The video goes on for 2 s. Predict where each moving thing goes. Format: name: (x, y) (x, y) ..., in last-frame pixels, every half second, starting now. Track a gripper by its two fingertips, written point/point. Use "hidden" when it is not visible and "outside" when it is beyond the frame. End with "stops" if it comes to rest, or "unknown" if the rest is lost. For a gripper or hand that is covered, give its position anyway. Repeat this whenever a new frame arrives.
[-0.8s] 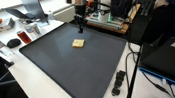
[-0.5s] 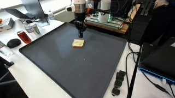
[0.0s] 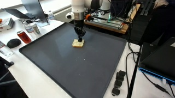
gripper: (79, 38)/(81, 39) (79, 42)/(81, 43) stops

